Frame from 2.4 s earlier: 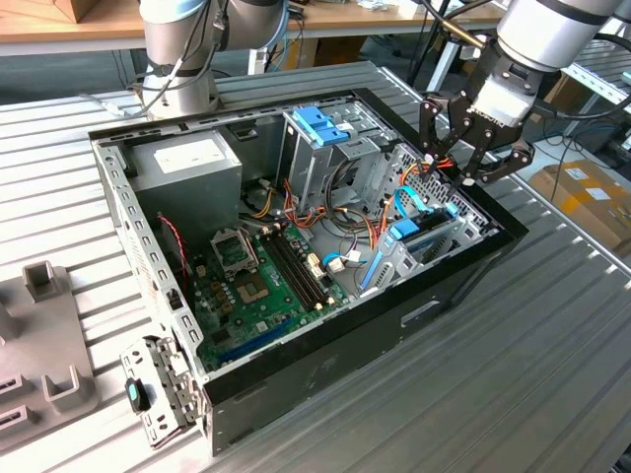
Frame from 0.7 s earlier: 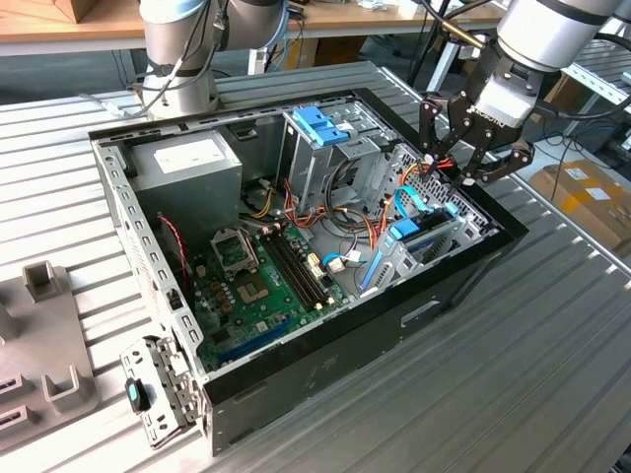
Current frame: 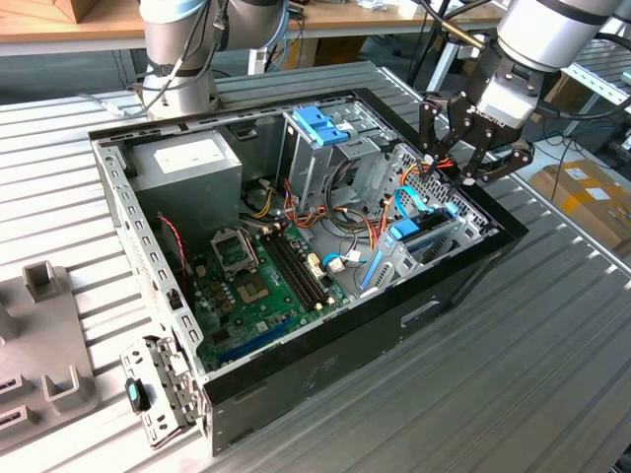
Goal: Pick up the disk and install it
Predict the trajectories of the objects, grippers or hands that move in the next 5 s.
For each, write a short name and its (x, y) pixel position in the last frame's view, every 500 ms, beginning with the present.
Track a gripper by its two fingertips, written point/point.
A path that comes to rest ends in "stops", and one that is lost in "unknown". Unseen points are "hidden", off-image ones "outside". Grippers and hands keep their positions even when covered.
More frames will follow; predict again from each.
gripper: (430, 177)/(452, 189) (430, 177)/(452, 189) (430, 177)/(453, 189) (431, 176)/(454, 188) (431, 173)/(453, 185) (430, 170)/(452, 181) (430, 167)/(453, 178) (431, 164)/(453, 175) stops

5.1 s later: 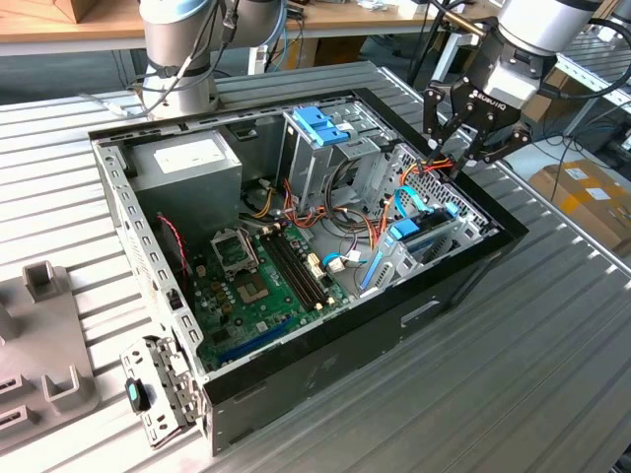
gripper: (433, 161)/(455, 171) (432, 160)/(454, 170) (431, 157)/(452, 167) (430, 155)/(452, 165) (432, 154)/(454, 164) (433, 153)/(454, 164) (435, 153)/(456, 163) (438, 152)/(459, 162) (441, 151)/(462, 161) (444, 150)/(465, 160) (446, 148)/(467, 159)

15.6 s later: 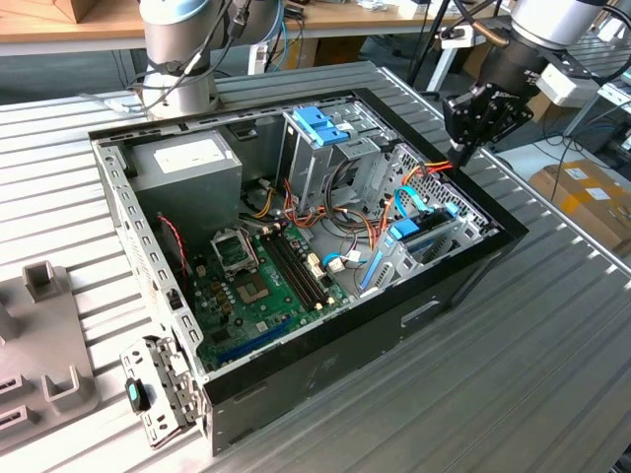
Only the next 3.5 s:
gripper: (453, 159)/(462, 159) (456, 159)/(459, 159) (456, 159)/(459, 159) (457, 157)/(460, 157) (460, 152)/(463, 152) (463, 147)/(467, 147) stops

